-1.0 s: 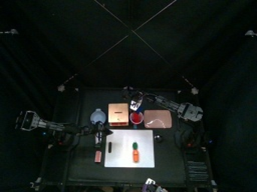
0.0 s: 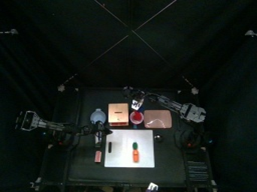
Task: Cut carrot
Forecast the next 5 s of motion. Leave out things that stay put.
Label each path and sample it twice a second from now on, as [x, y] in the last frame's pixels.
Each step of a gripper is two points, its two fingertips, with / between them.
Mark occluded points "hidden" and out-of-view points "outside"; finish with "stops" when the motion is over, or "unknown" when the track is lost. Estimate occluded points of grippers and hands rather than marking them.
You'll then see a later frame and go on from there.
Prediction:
red plastic knife: [137, 112] [137, 111] [139, 112] [134, 122] [130, 132] [128, 134] [128, 134] [128, 135] [127, 139] [128, 145] [133, 152]
left gripper: [112, 132]/[112, 133] [112, 131]/[112, 133] [114, 131]/[114, 132] [115, 129]/[115, 134] [116, 127]/[117, 136] [120, 131]/[120, 140] [120, 134]/[120, 138] [120, 136]/[120, 137] [119, 139]/[119, 140] [119, 144]/[119, 146] [125, 151]/[125, 152]
right gripper: [135, 109]/[137, 110] [136, 107]/[137, 108] [139, 112]/[139, 111] [137, 122]/[137, 120] [135, 132]/[135, 130] [133, 134]/[133, 132] [133, 134]/[133, 132] [133, 135]/[133, 133] [134, 139]/[134, 138] [135, 146]/[135, 144] [142, 153]/[142, 151]

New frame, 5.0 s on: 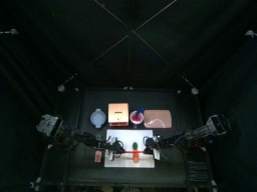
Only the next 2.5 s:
red plastic knife: [133, 152] [139, 155] [140, 154] [140, 154] [140, 154] [137, 153]
left gripper: [125, 151]/[125, 152] [132, 155]/[131, 156] [132, 154]/[132, 155] [132, 154]/[132, 155] [133, 154]/[132, 155] [130, 153]/[130, 154]
right gripper: [142, 153]/[142, 151] [148, 155]/[148, 154] [148, 154]/[148, 152] [148, 154]/[148, 152] [148, 153]/[148, 152] [145, 153]/[145, 152]

